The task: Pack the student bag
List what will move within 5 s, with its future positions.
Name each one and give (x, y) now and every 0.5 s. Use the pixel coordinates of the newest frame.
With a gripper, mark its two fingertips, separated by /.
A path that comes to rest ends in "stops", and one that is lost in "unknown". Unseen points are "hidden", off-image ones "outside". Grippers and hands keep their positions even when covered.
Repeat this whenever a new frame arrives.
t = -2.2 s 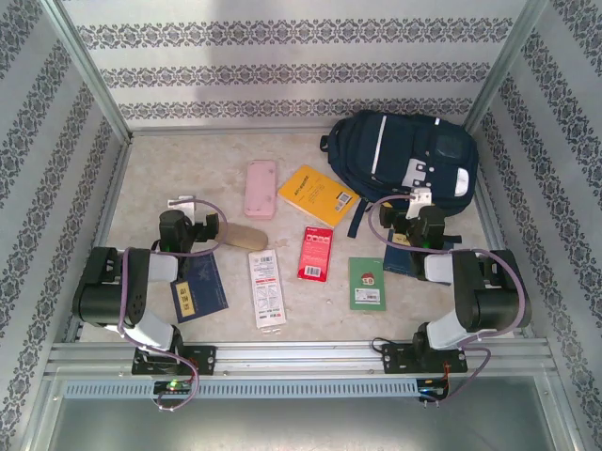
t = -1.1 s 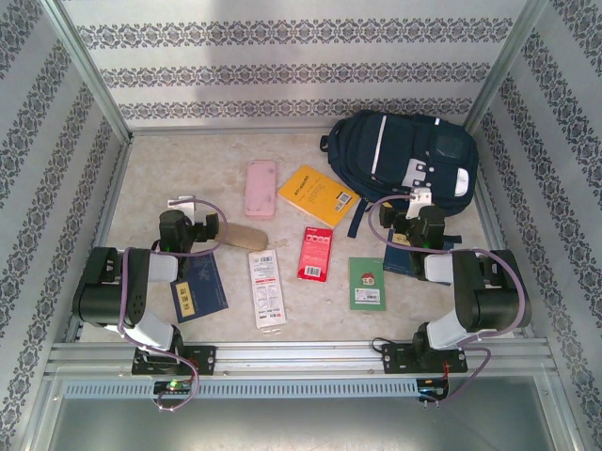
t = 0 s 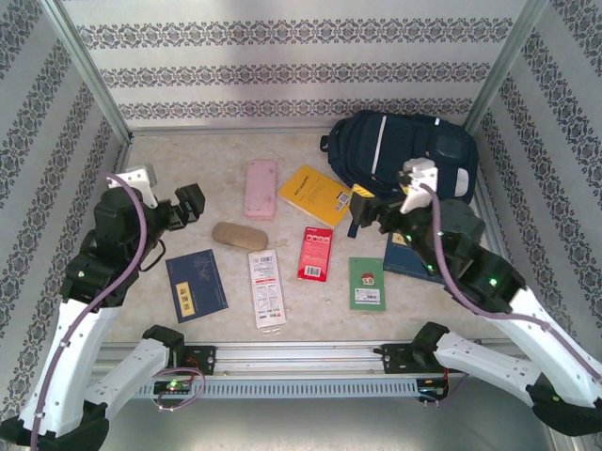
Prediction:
navy backpack: (402, 163) (402, 163) (402, 163) (402, 163) (402, 163) (401, 163) (401, 163) (395, 156) (371, 173) (353, 194) (344, 202)
blue book with yellow label: (419, 257) (419, 257) (419, 257) (419, 257) (419, 257) (419, 257) (419, 257) (419, 257) (419, 266) (420, 275) (420, 280)
robot's left gripper: (159, 196)/(196, 188) (207, 222)/(239, 215) (223, 218)/(252, 211) (227, 224)/(255, 218) (229, 223)/(256, 218) (230, 225)/(257, 219) (233, 225)/(258, 220) (228, 222)/(256, 218) (216, 214)/(245, 212) (236, 224)/(262, 227) (277, 247)/(294, 252)
robot's right gripper: (356, 186)/(396, 176) (363, 201)/(399, 200) (358, 164)/(380, 172) (364, 132)/(381, 142) (363, 138)/(378, 146) (377, 136)/(391, 146) (368, 143)/(368, 144) (376, 125)/(377, 126) (376, 132)/(377, 132) (329, 180)/(330, 180) (312, 176)/(312, 176)

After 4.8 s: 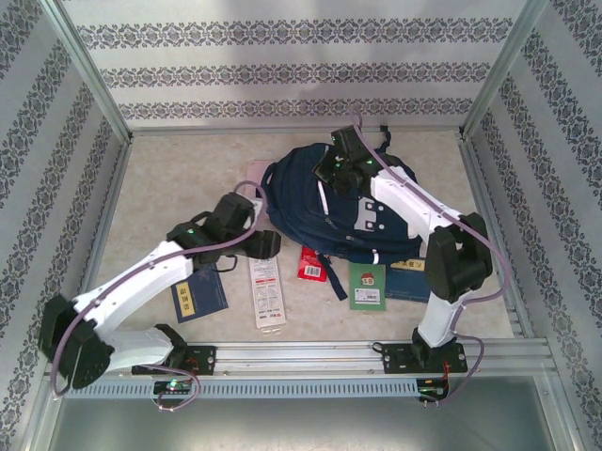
navy backpack: (344, 205) (342, 198) (345, 196) (345, 196) (345, 197) (345, 200) (345, 201) (346, 204) (348, 206) (358, 199) (363, 202)
robot's left gripper: (256, 238)/(277, 243) (290, 249)/(304, 254) (297, 232)/(310, 236) (300, 239)/(310, 242) (305, 238)/(308, 239) (301, 232)/(302, 232) (301, 233)/(302, 233) (307, 238)/(308, 238) (311, 244)/(312, 244) (307, 238)/(308, 239) (302, 234)/(303, 234)
robot's right gripper: (318, 175)/(318, 176) (313, 169)/(313, 170) (313, 169)/(314, 170) (315, 166)/(315, 167) (315, 166)/(315, 167) (322, 166)/(327, 172) (343, 191)/(352, 200) (336, 232)/(346, 257) (347, 239)/(350, 246) (374, 229)/(375, 231) (399, 234)/(400, 237)

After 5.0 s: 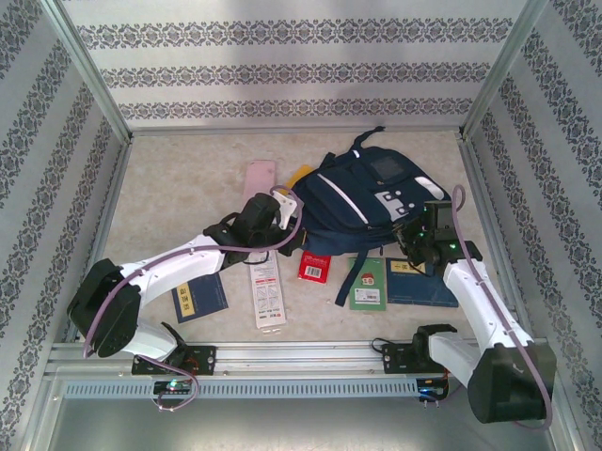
robot's left gripper: (302, 234)/(303, 234) (301, 237)/(302, 237) (322, 238)/(323, 238) (330, 246)/(330, 246) (331, 249)/(332, 250) (340, 255)/(340, 256) (344, 257)/(345, 257) (345, 258)/(346, 258) (335, 248)/(336, 248) (311, 231)/(312, 231) (312, 201)/(312, 201)
robot's right gripper: (398, 234)/(400, 237) (403, 208)/(415, 226) (355, 226)/(368, 245) (345, 231)/(356, 253) (357, 240)/(360, 247) (368, 234)/(375, 246) (363, 238)/(372, 259) (364, 244)/(364, 245) (368, 237)/(369, 238) (377, 231)/(377, 231) (379, 190)/(379, 191)

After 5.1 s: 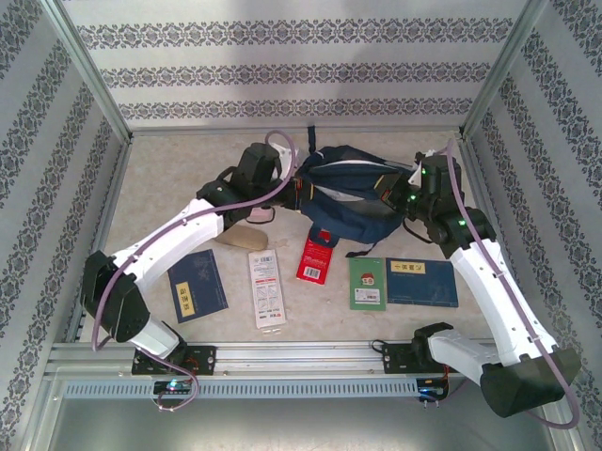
navy backpack: (354, 194) (355, 214) (356, 216) (357, 217) (357, 217) (358, 215) (361, 210) (362, 208) (358, 206) (350, 205) (349, 207)
robot's left gripper: (311, 191)/(312, 191) (318, 248)/(318, 249) (339, 267)/(339, 267) (341, 266)/(342, 266) (345, 268)/(345, 268) (347, 259)/(348, 260) (321, 232)/(322, 232) (306, 212)/(306, 212) (293, 202)/(308, 203) (257, 203)/(277, 204) (223, 216)/(244, 209)
robot's right gripper: (378, 185)/(379, 185) (385, 213)/(390, 216) (375, 235)/(388, 246) (359, 258)/(372, 274) (359, 255)/(371, 275) (375, 254)/(375, 255) (380, 248)/(381, 250) (379, 246)/(380, 247) (367, 248)/(368, 249) (358, 247)/(359, 248) (346, 242)/(366, 246)

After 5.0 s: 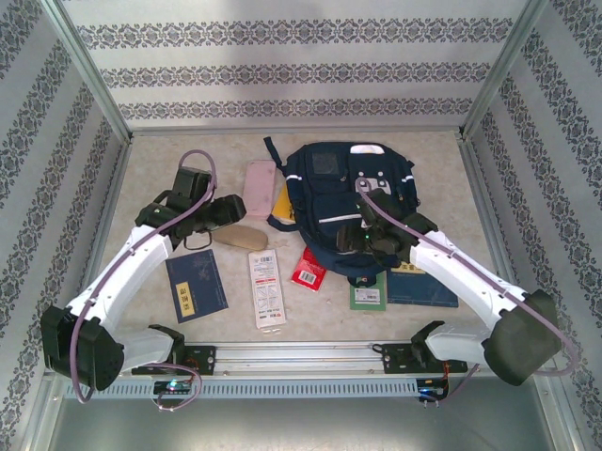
tan glasses case: (240, 236) (240, 236) (240, 236) (239, 239) (240, 238) (264, 207) (362, 201) (389, 210) (396, 221) (395, 226) (395, 226)
robot's left gripper: (221, 217)/(241, 209) (197, 217)/(218, 208) (179, 218)/(201, 209) (178, 220)/(200, 211) (178, 220)/(200, 211) (188, 214)/(209, 207) (298, 188)/(316, 193) (340, 205)/(353, 209) (346, 216)/(358, 220) (357, 222)/(364, 224) (358, 228)/(360, 229)
robot's right gripper: (344, 241)/(364, 244) (271, 245)/(288, 226) (240, 251)/(253, 226) (239, 250)/(249, 231) (240, 249)/(248, 234) (259, 218)/(274, 207) (359, 203)/(377, 206) (391, 219)/(408, 227) (388, 225)/(403, 232) stops

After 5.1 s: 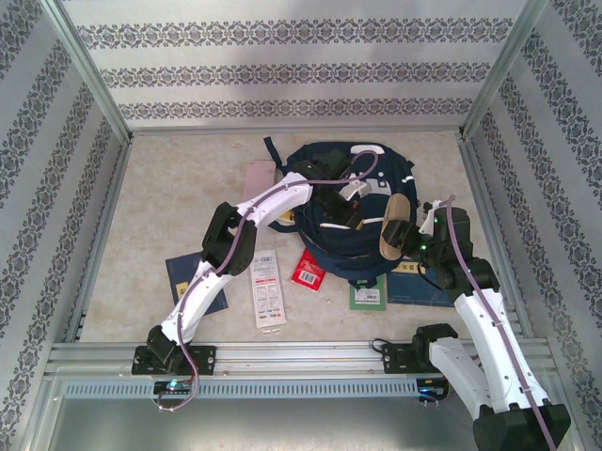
navy backpack: (350, 209) (345, 202) (340, 195) (338, 188) (330, 176) (322, 172) (320, 171) (320, 172) stops
tan glasses case: (395, 226) (391, 226) (385, 225) (368, 213) hidden hidden hidden hidden hidden hidden hidden
pink pencil case: (259, 189) (256, 191) (253, 193) (251, 193) (246, 194) (241, 195) stops
robot's left gripper: (359, 228)/(359, 228) (353, 189)/(353, 189) (347, 155)/(347, 155) (353, 148)/(353, 148) (345, 137)/(345, 137) (334, 125)/(335, 125) (326, 120)/(327, 120) (327, 123)/(327, 123) (324, 129)/(331, 126) (243, 147)/(264, 135) (215, 188)/(239, 171)
robot's right gripper: (387, 229)/(402, 237) (388, 227)/(403, 234) (379, 227)/(391, 236) (349, 197)/(356, 212) (328, 147)/(331, 164) (319, 139)/(325, 162) (320, 158)/(336, 174) (340, 201)/(368, 205) (292, 231)/(323, 221) (292, 206)/(324, 198) (320, 206)/(353, 204)

